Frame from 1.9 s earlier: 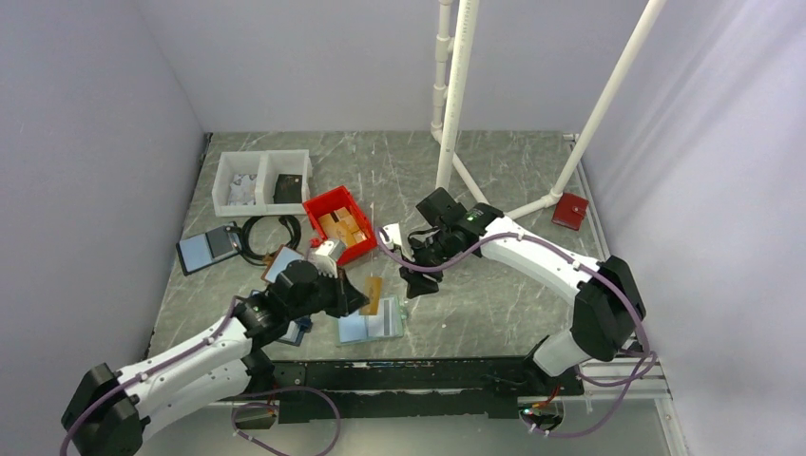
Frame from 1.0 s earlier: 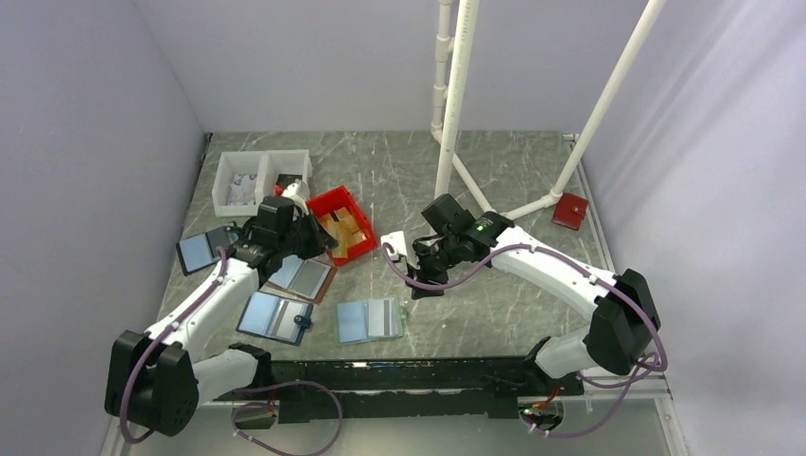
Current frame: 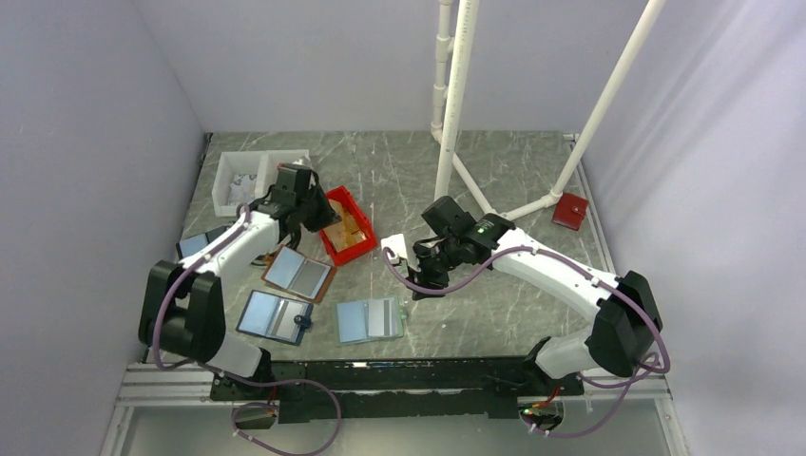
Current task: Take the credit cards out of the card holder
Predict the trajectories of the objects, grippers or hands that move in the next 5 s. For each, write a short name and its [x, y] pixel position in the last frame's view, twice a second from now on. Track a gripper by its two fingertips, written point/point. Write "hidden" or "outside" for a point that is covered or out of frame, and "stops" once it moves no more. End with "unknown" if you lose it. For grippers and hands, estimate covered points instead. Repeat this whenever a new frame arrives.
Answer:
left gripper: [340, 217]/[338, 220] [343, 216]/[339, 219] [345, 215]/[335, 224] [336, 204]/[340, 228] [322, 204]/[349, 239] [319, 235]/[351, 267] [345, 270]/[370, 302] [356, 287]/[362, 313] [360, 294]/[365, 314] [367, 302]/[373, 314] [373, 307]/[377, 314]
right gripper: [413, 300]/[409, 280] [413, 300]/[409, 280] [414, 300]/[410, 280] [416, 300]/[412, 280] [418, 300]/[413, 280] [419, 302]/[414, 282] [409, 314]/[401, 298] [399, 322]/[388, 310] [400, 315]/[389, 304] [403, 313]/[394, 299] [404, 309]/[397, 298]

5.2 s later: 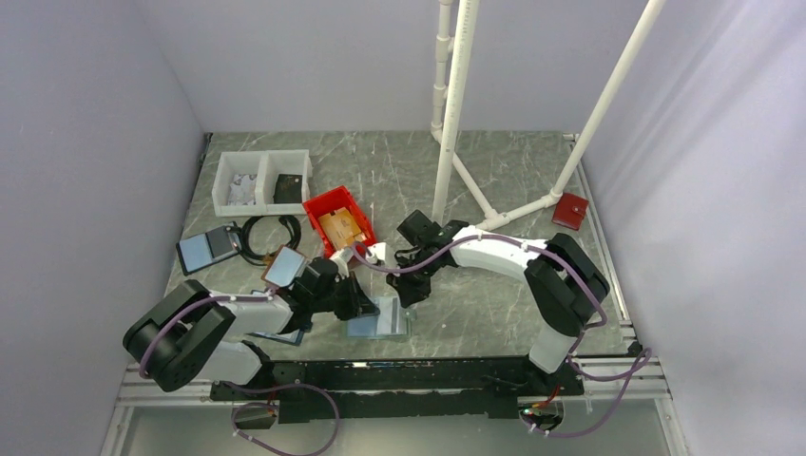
silver credit card: [390, 316] [392, 316] [392, 316] [392, 316] [389, 315] [384, 314] [380, 312] [380, 312] [379, 311] [375, 304] [373, 297]
left gripper: [375, 307]/[378, 314] [377, 307]/[379, 314] [378, 307]/[379, 314] [379, 307]/[380, 314] [380, 306]/[383, 314] [375, 302]/[382, 316] [370, 299]/[382, 319] [368, 303]/[377, 321] [360, 314]/[367, 324] [364, 310]/[368, 317] [369, 307]/[371, 312]
right gripper: [404, 307]/[398, 296] [404, 309]/[399, 299] [407, 312]/[400, 301] [407, 311]/[401, 301] [402, 310]/[397, 301] [394, 311]/[390, 304] [387, 313]/[383, 308] [383, 315]/[379, 311] [382, 315]/[378, 313] [383, 308]/[379, 305] [384, 302]/[380, 300]

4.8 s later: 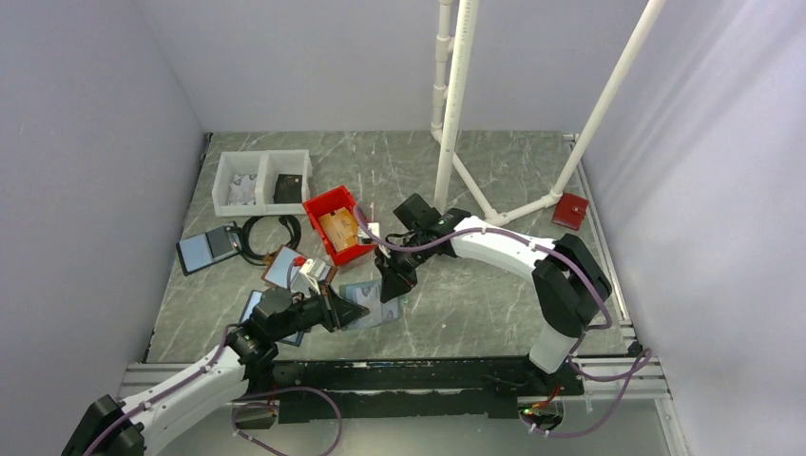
green card holder with blue sleeves: [370, 304] [374, 300] [374, 302] [371, 303] [360, 308] [349, 313] [357, 319] [369, 320] [378, 310] stops
silver credit card: [373, 299] [374, 295] [374, 297] [374, 299] [376, 299] [378, 300] [381, 297] [384, 295] stops
left gripper: [368, 307]/[369, 312] [372, 305]/[372, 310] [371, 304]/[371, 309] [367, 304]/[367, 309] [362, 305]/[362, 310] [357, 306]/[357, 311] [358, 310]/[358, 315] [367, 307]/[367, 312] [374, 296]/[374, 302] [360, 302]/[360, 310] [344, 294]/[360, 307]
right gripper: [384, 302]/[380, 300] [385, 301]/[381, 299] [384, 303]/[381, 300] [385, 303]/[381, 301] [387, 301]/[384, 298] [390, 299]/[387, 296] [394, 297]/[390, 294] [396, 295]/[392, 293] stops

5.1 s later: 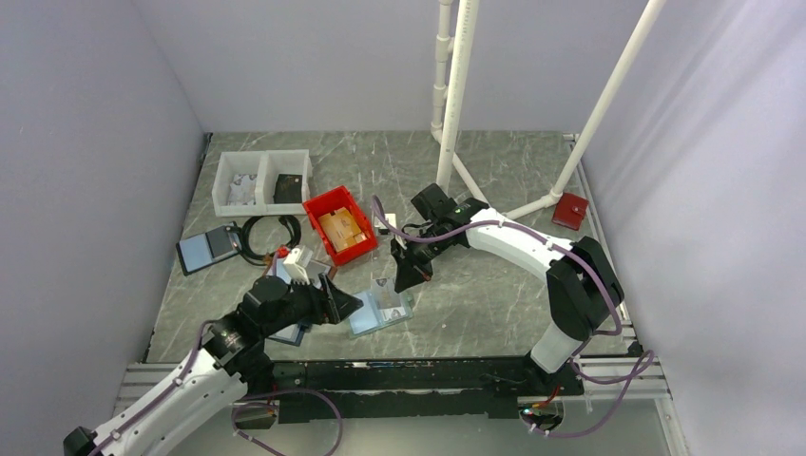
silver credit card: [387, 291] [386, 293] [385, 295] [385, 296] [386, 299] [344, 260] [263, 201] [230, 184] [239, 187] stops
left gripper: [340, 288]/[363, 305] [357, 273]/[378, 294] [371, 281]/[381, 290] [376, 288]/[379, 295] [380, 294]/[380, 298] [341, 253]/[340, 258] [271, 195]/[267, 200] [229, 181]/[225, 186] [238, 180]/[233, 185] [223, 171]/[242, 189] [223, 174]/[259, 201]
right gripper: [398, 292]/[394, 290] [398, 294]/[394, 291] [397, 295]/[393, 292] [398, 296]/[394, 293] [401, 296]/[395, 293] [406, 290]/[403, 274] [413, 298]/[408, 275] [412, 306]/[407, 284] [413, 306]/[407, 285] [422, 303]/[417, 281] [429, 300]/[426, 278]

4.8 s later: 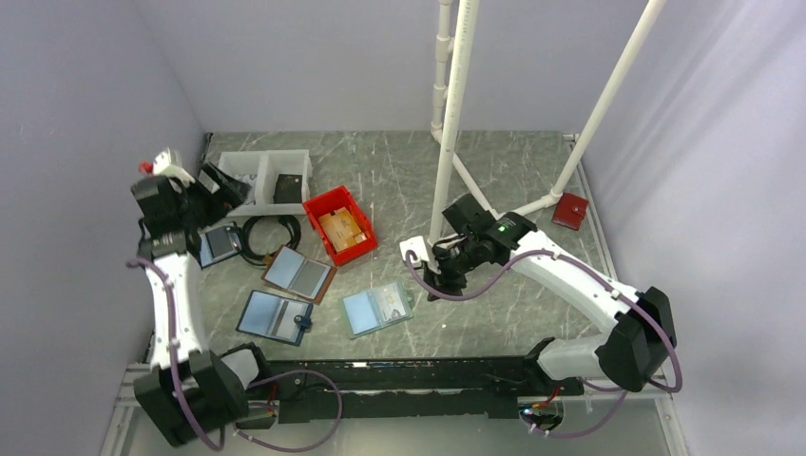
left gripper: [212, 165]/[248, 191] [248, 195]/[285, 224] [284, 225]/[322, 256] [307, 242]/[345, 277] [333, 254]/[367, 291] [348, 258]/[380, 295] [350, 259]/[383, 295] stops

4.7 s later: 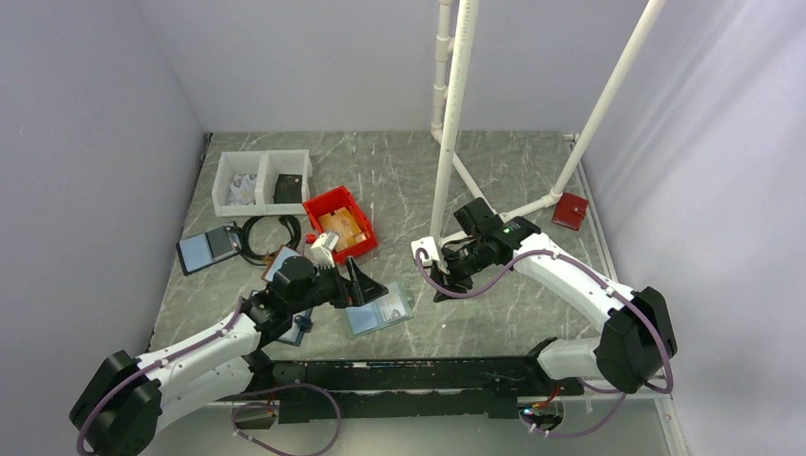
left gripper: [351, 260]/[388, 292] [351, 260]/[389, 292] [351, 260]/[389, 292] [351, 260]/[389, 292] [353, 259]/[390, 292] [355, 259]/[392, 293] [353, 263]/[386, 296] [355, 274]/[382, 301] [357, 279]/[383, 303] [364, 287]/[384, 306] [369, 293]/[384, 307]
right gripper: [435, 301]/[432, 278] [435, 301]/[432, 278] [435, 301]/[432, 278] [435, 301]/[432, 278] [435, 300]/[432, 278] [432, 298]/[429, 275] [417, 291]/[410, 270] [405, 297]/[398, 279] [402, 291]/[394, 274] [401, 296]/[392, 280] [402, 300]/[393, 285]

